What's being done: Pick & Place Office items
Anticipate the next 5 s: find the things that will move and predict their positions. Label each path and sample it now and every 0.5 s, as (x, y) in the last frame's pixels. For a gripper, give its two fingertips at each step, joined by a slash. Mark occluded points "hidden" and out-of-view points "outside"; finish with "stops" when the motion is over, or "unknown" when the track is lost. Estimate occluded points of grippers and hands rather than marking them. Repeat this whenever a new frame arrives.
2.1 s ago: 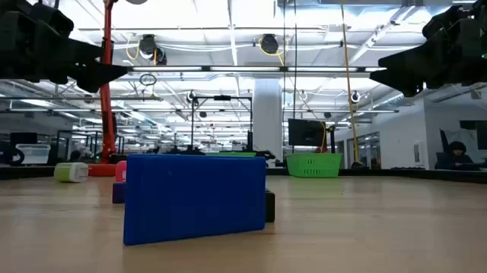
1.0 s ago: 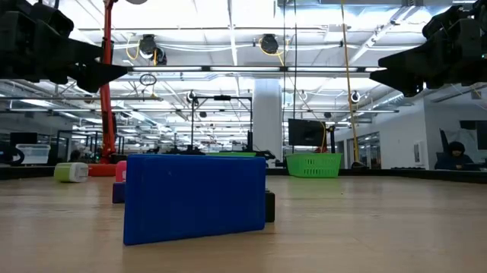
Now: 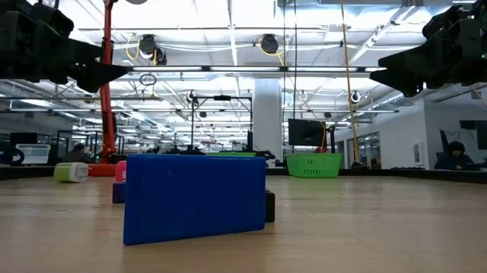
robot's left gripper: (127, 71)/(104, 53) (127, 71)/(104, 53) (127, 71)/(104, 53) (127, 71)/(104, 53) (127, 71)/(104, 53) (127, 71)/(104, 53) (127, 68)/(104, 49) (126, 46)/(99, 10) (140, 82)/(138, 51) (140, 128)/(159, 118) (149, 159)/(171, 155)

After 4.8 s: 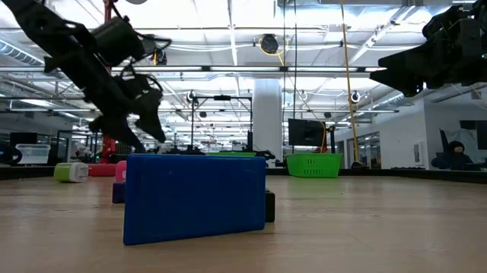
red wall charger: hidden hidden hidden hidden (180, 144) (200, 82) (208, 69) (223, 55) (263, 37) (272, 35) (275, 36)
robot's left gripper: (145, 148)/(167, 142) (151, 170)/(171, 170) (149, 177)/(169, 179) (153, 177)/(167, 178) (168, 147)/(181, 144) (199, 85)/(206, 68) (206, 60)/(206, 29) (221, 76)/(219, 38) (266, 61)/(261, 12) (272, 60)/(268, 13) (272, 58)/(268, 12)
robot's right gripper: (380, 79)/(372, 88) (380, 79)/(372, 88) (380, 79)/(372, 88) (380, 79)/(372, 88) (380, 79)/(372, 88) (381, 80)/(371, 87) (380, 77)/(371, 83) (375, 65)/(369, 82) (363, 71)/(352, 81) (302, 53)/(292, 46) (272, 43)/(265, 35)

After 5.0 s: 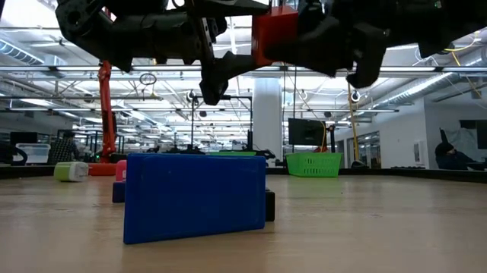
red wall charger: (275, 36) (275, 36) (300, 23) (309, 44) (319, 64) (325, 87) (316, 113) (312, 137) (313, 154) (313, 165) (313, 165)
robot's left gripper: (272, 58)/(268, 12) (271, 57)/(265, 13) (253, 54)/(239, 6) (183, 64)/(184, 42) (146, 84)/(148, 66) (135, 89)/(141, 74) stops
robot's right gripper: (272, 43)/(265, 35) (272, 39)/(269, 36) (300, 29)/(297, 31) (325, 66)/(323, 69) (324, 79)/(324, 81) (318, 86)/(320, 89) (309, 117)/(312, 119) (312, 142)/(317, 143) (311, 146)/(319, 147) (300, 133)/(308, 136) (287, 85)/(288, 92)

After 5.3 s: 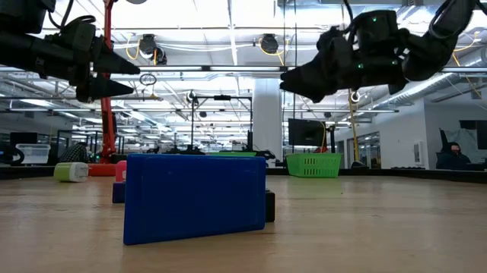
green and white wall charger: (72, 172) (72, 172) (72, 172) (72, 172) (72, 172) (73, 172) (73, 172) (73, 172) (74, 172) (84, 164) (131, 126)
robot's left gripper: (135, 91)/(141, 72) (135, 92)/(141, 71) (138, 106)/(143, 80) (106, 150)/(104, 129) (68, 162)/(62, 161) (82, 173)/(75, 177) (75, 179)/(69, 183) (76, 179)/(72, 182) (75, 179)/(72, 182) (76, 179)/(73, 181) (109, 168)/(109, 167)

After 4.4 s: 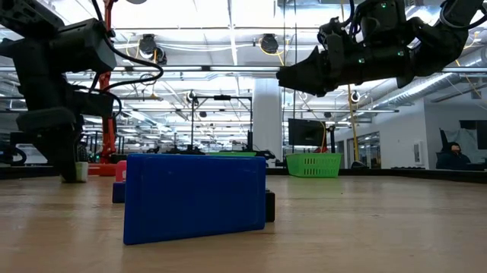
green and white wall charger: (75, 172) (122, 134) (169, 96) (190, 64) (202, 67) (210, 57) (208, 31) (208, 22) (210, 20) (226, 23) (245, 22)
robot's left gripper: (75, 179)/(73, 181) (93, 174)/(92, 175) (175, 111)/(175, 107) (197, 70)/(198, 64) (212, 72)/(214, 67) (218, 53)/(219, 48) (217, 36)/(217, 27) (217, 28)/(216, 16) (218, 26)/(217, 14) (244, 38)/(245, 29) (253, 30)/(255, 22)
robot's right gripper: (281, 73)/(281, 79) (281, 73)/(281, 79) (281, 73)/(281, 79) (280, 67)/(281, 74) (279, 55)/(280, 61) (263, 37)/(266, 46) (253, 40)/(253, 46) (251, 33)/(251, 31) (246, 7)/(248, 15) outside/(244, 8) (244, 3)/(244, 12)

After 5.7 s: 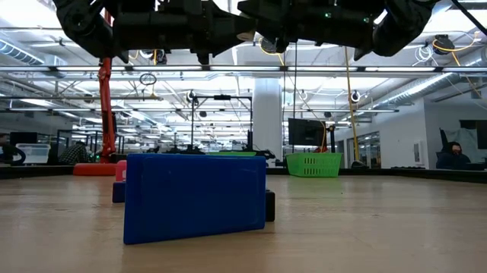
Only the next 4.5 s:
green and white wall charger: (245, 27) (245, 28) (246, 39) (246, 39) (246, 39) (259, 62) (280, 99) (301, 136) (302, 147) (303, 149)
robot's left gripper: (253, 34)/(255, 26) (253, 36)/(256, 27) (253, 46)/(256, 38) (253, 42)/(256, 34) (253, 43)/(256, 36) (245, 45)/(250, 30) (235, 49)/(240, 35) (235, 57)/(242, 43) stops
robot's right gripper: (244, 5)/(244, 13) (244, 7)/(244, 14) outside/(246, 9) (249, 15)/(248, 22) (249, 26)/(249, 26) (262, 37)/(262, 37) (291, 86)/(291, 86) (298, 125)/(298, 125) (300, 135)/(300, 135) (301, 137)/(301, 137)

